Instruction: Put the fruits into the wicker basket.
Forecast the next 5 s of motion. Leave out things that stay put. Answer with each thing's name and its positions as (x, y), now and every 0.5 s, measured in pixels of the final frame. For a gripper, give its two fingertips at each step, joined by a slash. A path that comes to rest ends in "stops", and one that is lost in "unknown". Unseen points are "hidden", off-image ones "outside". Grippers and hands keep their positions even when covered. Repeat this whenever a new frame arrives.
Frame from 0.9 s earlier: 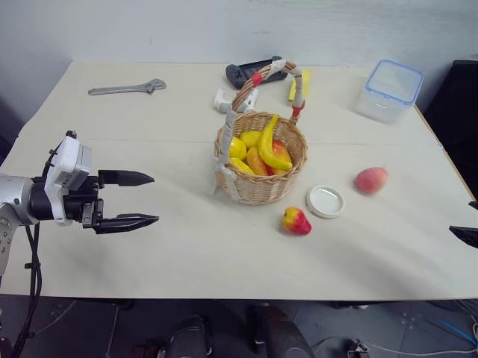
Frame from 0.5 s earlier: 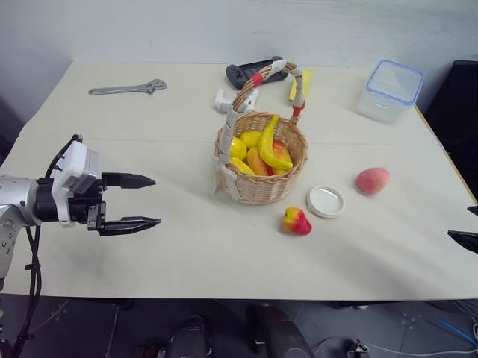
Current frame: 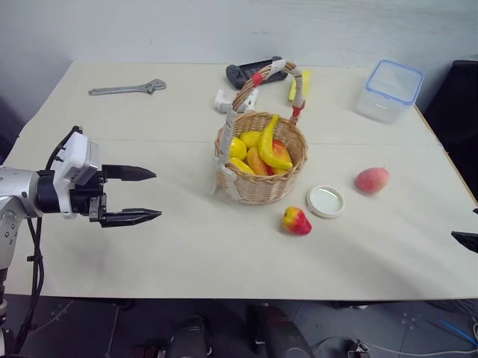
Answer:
white round lid: (326, 201) (326, 201) (326, 200) (326, 199) (360, 217) (400, 237) hidden hidden hidden (417, 243) hidden
red and yellow fruit: (297, 222) (296, 221) (295, 221) (295, 221) (292, 222) (289, 224) (288, 225) (287, 226) (287, 226) (289, 163) (284, 135)
left gripper: (157, 175)/(162, 213) (181, 181)/(180, 222) (205, 186)/(199, 231) (225, 188)/(215, 236) (230, 183)/(221, 232) (234, 180)/(225, 229) (231, 178)/(222, 226) (225, 179)/(217, 226) (223, 175)/(216, 223) (220, 161)/(217, 207) (219, 151)/(220, 196)
right gripper: (451, 233)/(472, 210) (405, 227)/(419, 210) (358, 221)/(366, 210) (323, 215)/(324, 210) (355, 234)/(361, 223) (390, 257)/(402, 239) (351, 248)/(362, 230) (290, 226)/(302, 217) (272, 226)/(285, 216) (275, 164)/(293, 152) (267, 131)/(288, 116)

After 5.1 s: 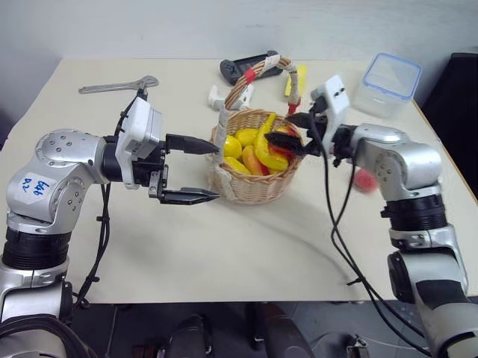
white round lid: hidden (419, 246) (411, 239) (409, 237) (414, 239) (414, 239) hidden hidden hidden (412, 239) (420, 245)
red and yellow fruit: (282, 140) (280, 139) (272, 138) (270, 137) (274, 137) (275, 137) (267, 137) (267, 137) (325, 139) (394, 165) (404, 173)
pink peach: (368, 178) (367, 177) (358, 173) (343, 150) (264, 128) (239, 148) (229, 151) (228, 148) (281, 140) (350, 157) (354, 161)
wicker basket: (255, 145) (255, 145) (246, 144) (244, 144) (249, 143) (249, 143) (240, 143) (240, 142) (297, 133) (363, 152) (373, 159)
left gripper: (220, 150)/(220, 195) (226, 153)/(227, 199) (238, 151)/(235, 199) (229, 145)/(229, 192) (219, 138)/(223, 183) (215, 138)/(220, 183) (217, 125)/(224, 172) (214, 126)/(223, 172) (223, 128)/(229, 174) (234, 132)/(238, 176) (230, 133)/(233, 177)
right gripper: (264, 135)/(285, 118) (365, 184)/(395, 172) (347, 171)/(369, 171) (330, 150)/(353, 146) (251, 129)/(273, 119) (273, 123)/(296, 109) (252, 101)/(279, 88) (261, 105)/(272, 100) (332, 108)/(340, 101) (404, 148)/(403, 131) outside

